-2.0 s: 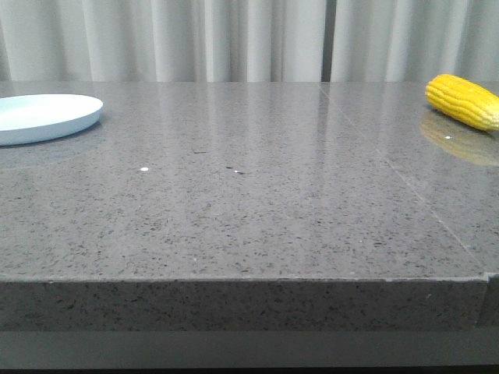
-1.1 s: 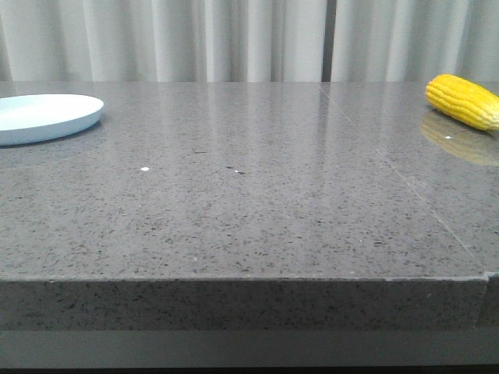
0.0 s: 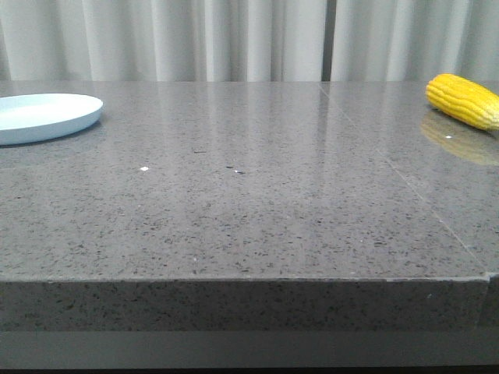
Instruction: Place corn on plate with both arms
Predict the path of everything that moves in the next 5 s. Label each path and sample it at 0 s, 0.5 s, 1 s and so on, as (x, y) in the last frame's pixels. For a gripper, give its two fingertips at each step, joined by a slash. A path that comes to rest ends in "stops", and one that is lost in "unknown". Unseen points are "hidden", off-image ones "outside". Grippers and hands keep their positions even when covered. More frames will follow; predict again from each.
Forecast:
light blue plate: (23, 119) (23, 119) (23, 119) (23, 119) (23, 119) (60, 97) (106, 69) (151, 96) (196, 124) (233, 147) (233, 147)
robot's left gripper: outside outside outside outside outside outside (36, 16)/(37, 16) (170, 62)/(171, 62) (166, 94)/(187, 90) (127, 15)/(162, 18) outside

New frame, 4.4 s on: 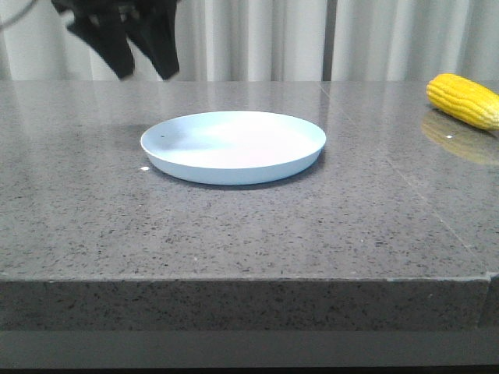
yellow corn cob: (467, 102) (467, 102) (467, 102) (467, 102) (467, 102) (467, 102) (467, 102) (467, 102) (467, 102) (469, 103) (411, 83)
robot's left gripper: (135, 45)/(169, 46) outside outside outside stops
robot's right gripper: outside outside outside outside outside outside outside (464, 61)/outside (445, 98)/(494, 99) (453, 99)/(484, 99) (464, 46)/(497, 48)

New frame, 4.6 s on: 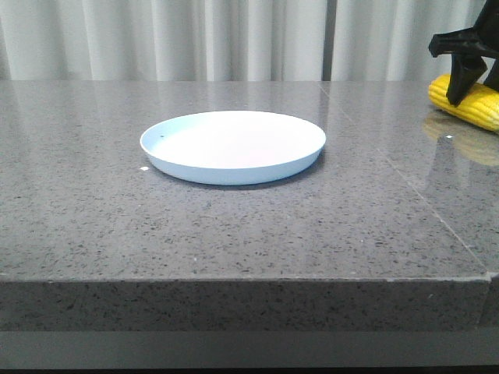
yellow corn cob: (470, 103) (390, 76) (309, 48) (254, 80) (241, 112) (239, 117) stops
robot's right gripper: (454, 99)/(485, 100) (453, 11)/(486, 14) outside (232, 79)/(263, 87) (218, 102)/(266, 115) outside outside outside outside outside outside

